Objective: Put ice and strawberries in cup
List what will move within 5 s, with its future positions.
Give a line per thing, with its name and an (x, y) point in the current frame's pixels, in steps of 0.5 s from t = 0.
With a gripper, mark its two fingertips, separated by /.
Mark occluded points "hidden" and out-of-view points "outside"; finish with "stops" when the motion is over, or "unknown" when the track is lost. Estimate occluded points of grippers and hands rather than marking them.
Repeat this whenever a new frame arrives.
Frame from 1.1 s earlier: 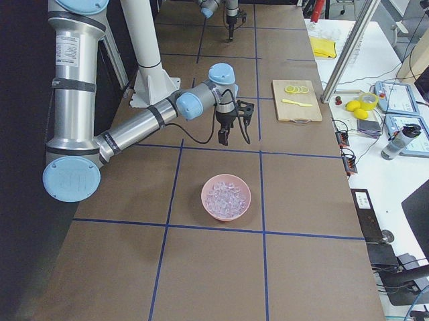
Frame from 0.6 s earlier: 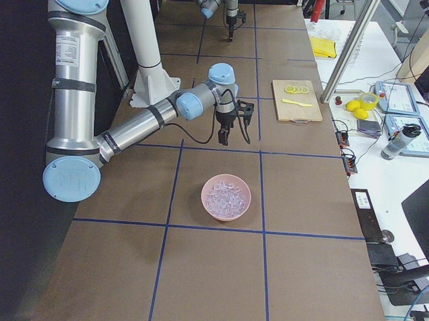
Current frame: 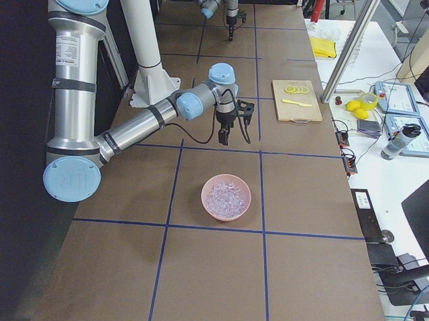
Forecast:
small red strawberry: (231, 39) (236, 46) (239, 51) hidden hidden hidden hidden hidden hidden hidden hidden
robot's left gripper: (230, 39)/(230, 42) (234, 44)/(235, 46) (237, 59)/(239, 61) (236, 75)/(238, 76) (232, 83)/(234, 84) (232, 83)/(234, 84) (231, 81)/(235, 83) (237, 63)/(241, 64) (242, 35)/(243, 37) (242, 6)/(240, 9) outside
robot's right gripper: (231, 128)/(226, 144) (231, 127)/(226, 144) (232, 127)/(226, 143) (232, 126)/(226, 142) (232, 125)/(226, 142) (232, 126)/(226, 143) (232, 126)/(226, 143) (233, 131)/(228, 148) (233, 153)/(232, 173) (224, 181)/(226, 204) (210, 195)/(212, 219)

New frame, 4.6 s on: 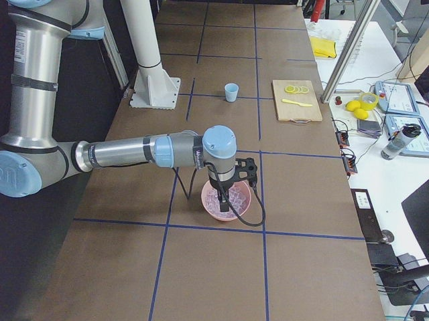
robot's left gripper: outside/(239, 4) outside outside outside outside outside outside outside stops
robot's right gripper: (221, 186)/(223, 209) (208, 195)/(210, 219) (207, 197)/(209, 221) (207, 198)/(209, 222) (207, 196)/(210, 220) (209, 194)/(212, 218) (209, 194)/(212, 217) (208, 196)/(211, 219) (208, 198)/(210, 222) stops

